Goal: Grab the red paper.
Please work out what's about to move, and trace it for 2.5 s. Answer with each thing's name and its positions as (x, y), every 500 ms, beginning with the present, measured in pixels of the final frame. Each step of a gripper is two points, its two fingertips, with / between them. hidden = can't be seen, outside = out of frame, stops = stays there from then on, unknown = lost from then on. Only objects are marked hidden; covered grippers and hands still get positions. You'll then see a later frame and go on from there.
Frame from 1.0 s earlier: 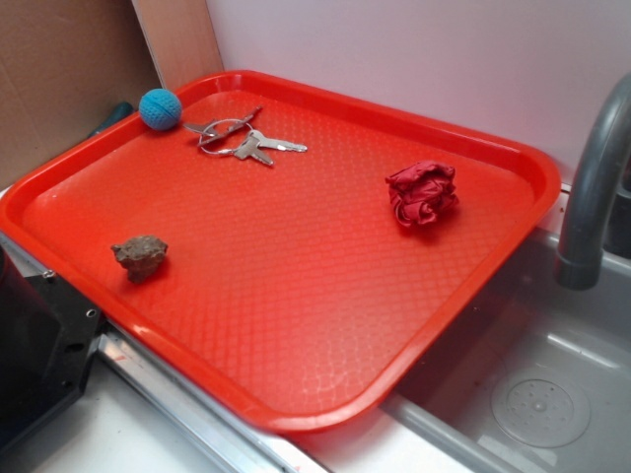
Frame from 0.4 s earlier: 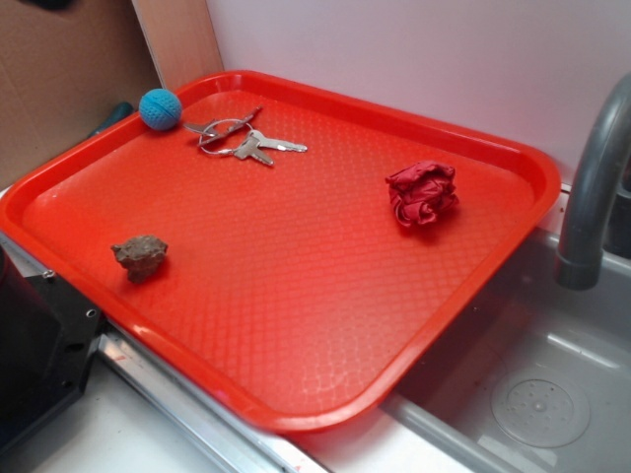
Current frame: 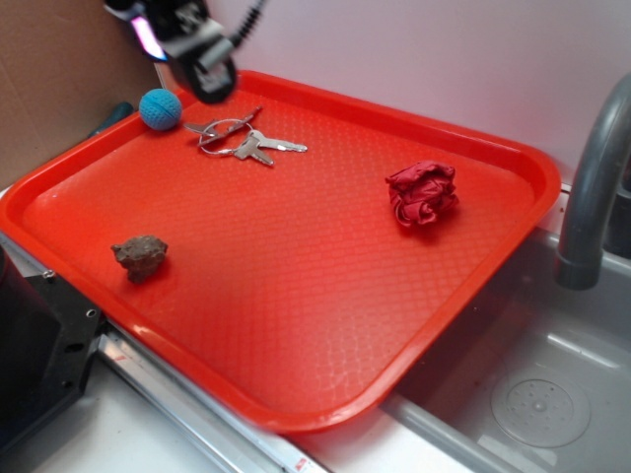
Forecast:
crumpled red paper: (422, 193) (422, 193) (424, 193) (408, 177) (311, 96) hidden
robot's right gripper: (182, 65)/(224, 94) (313, 137)/(351, 177) (409, 163)/(447, 206) (428, 181)/(460, 213) (318, 103)/(354, 125) outside

